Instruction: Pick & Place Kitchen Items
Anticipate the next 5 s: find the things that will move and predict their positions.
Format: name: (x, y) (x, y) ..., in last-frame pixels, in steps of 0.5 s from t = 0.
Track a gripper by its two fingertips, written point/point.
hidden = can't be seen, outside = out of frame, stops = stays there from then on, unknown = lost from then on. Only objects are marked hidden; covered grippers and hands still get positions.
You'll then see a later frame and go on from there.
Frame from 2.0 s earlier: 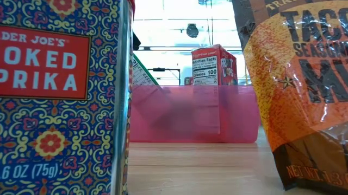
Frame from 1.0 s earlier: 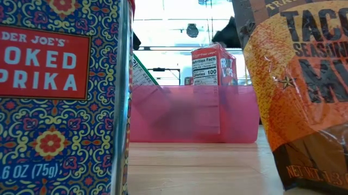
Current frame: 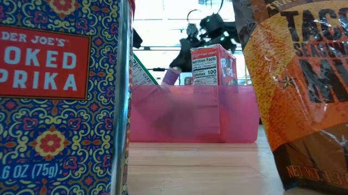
green cereal box: (141, 87) (141, 87) (141, 87) (141, 87) (141, 87) (141, 87) (141, 87) (147, 84) stops
robot's left gripper: (142, 47)/(144, 43) (144, 45)/(145, 41) (144, 45)/(145, 41) (144, 45)/(145, 41) (140, 49)/(141, 46) (111, 57)/(113, 53) (59, 74)/(72, 74) (49, 86)/(66, 89) (29, 99)/(48, 103) (15, 116)/(38, 120) (18, 132)/(37, 134)
robot's right gripper: (171, 63)/(176, 67) (167, 85)/(173, 88) (165, 86)/(171, 89) (164, 85)/(170, 89) (161, 77)/(167, 82) (160, 68)/(165, 73) (171, 88)/(172, 92) (169, 88)/(169, 85) (181, 61)/(181, 62) (201, 56)/(200, 59) (203, 58)/(203, 60)

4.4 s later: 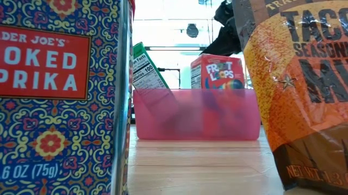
robot's left gripper: (12, 115)/(35, 119) (16, 129)/(39, 131) (35, 130)/(39, 130) (95, 94)/(98, 93) (154, 51)/(155, 49) (173, 59)/(174, 57) (190, 73)/(192, 72) (192, 81)/(194, 80) (190, 83)/(195, 79) (186, 76)/(190, 71) (167, 42)/(170, 35)
robot's right gripper: (198, 58)/(198, 60) (203, 57)/(203, 60) (203, 59)/(203, 61) (203, 62)/(206, 63) (203, 64)/(207, 65) (203, 65)/(208, 66) (206, 70)/(210, 71) (204, 67)/(209, 68) (204, 67)/(209, 68) (205, 69)/(210, 70) (206, 55)/(204, 64)

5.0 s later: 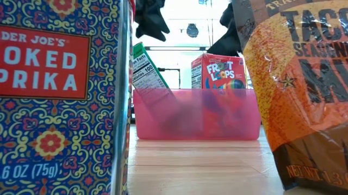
orange taco seasoning packet: (306, 84) (306, 84) (306, 84) (306, 84) (307, 84) (316, 87) (265, 11) (219, 3) (204, 5) (197, 7) (194, 7)
robot's left gripper: (167, 42)/(170, 35) (161, 38)/(164, 32) (162, 38)/(165, 31) (161, 38)/(164, 32) (160, 37)/(163, 30) (161, 33)/(163, 25) (162, 27)/(164, 18) (174, 10)/outside outside outside outside
robot's right gripper: (206, 55)/(204, 64) outside/(228, 23) outside/(265, 9) outside/(292, 16) outside/(270, 52) (313, 31)/(310, 33) outside outside outside outside outside

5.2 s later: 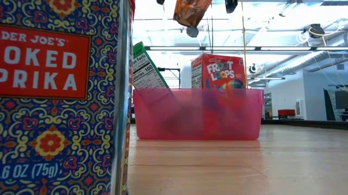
orange taco seasoning packet: (192, 6) (194, 8) (194, 9) (183, 28) (174, 47) (173, 61) (173, 75) (174, 83) hidden hidden hidden
robot's left gripper: outside outside outside (193, 3)/(193, 3) (176, 34)/(176, 34) (172, 49)/(172, 49) (173, 62)/(173, 62) (173, 77)/(173, 77) (170, 83)/(170, 83) (170, 86)/(170, 86) (169, 87)/(171, 86)
robot's right gripper: outside outside outside (201, 5)/(200, 11) (211, 25)/(209, 32) (219, 13)/(214, 22) (224, 21)/(218, 30) stops

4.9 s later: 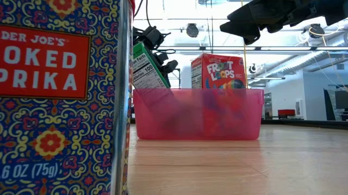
robot's left gripper: (170, 86)/(171, 86) (171, 79)/(173, 78) (172, 54)/(173, 52) (163, 25)/(162, 20) outside outside outside outside outside outside outside
robot's right gripper: (226, 23)/(219, 32) (226, 24)/(220, 32) (226, 24)/(220, 33) (226, 24)/(220, 33) (226, 24)/(220, 32) (226, 24)/(220, 32) (226, 24)/(220, 33) (227, 27)/(220, 35) (227, 28)/(221, 36) (228, 31)/(221, 39) (228, 32)/(222, 40)

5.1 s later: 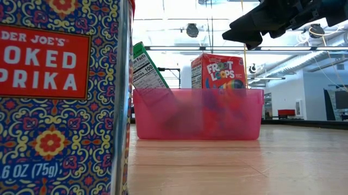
smoked paprika tin with red lid: (63, 97) (63, 97) (66, 97) (70, 105) (75, 117) (80, 128) (79, 126) (89, 124) (96, 123) (95, 121) (93, 119)
robot's left gripper: outside (103, 33)/outside (84, 60)/outside (83, 107)/(12, 57) (97, 104)/(17, 37) (112, 102)/(73, 81) (106, 95)/(91, 111) (100, 106)/(95, 128) (105, 109)/(104, 116) (114, 109)/(114, 110) (103, 95)/(103, 95)
robot's right gripper: (228, 32)/(222, 40) (228, 33)/(222, 41) (229, 34)/(223, 42) (229, 35)/(223, 42) (229, 36)/(223, 43) (230, 37)/(223, 44) (230, 37)/(223, 44) (232, 41)/(226, 48) (231, 37)/(225, 45) stops

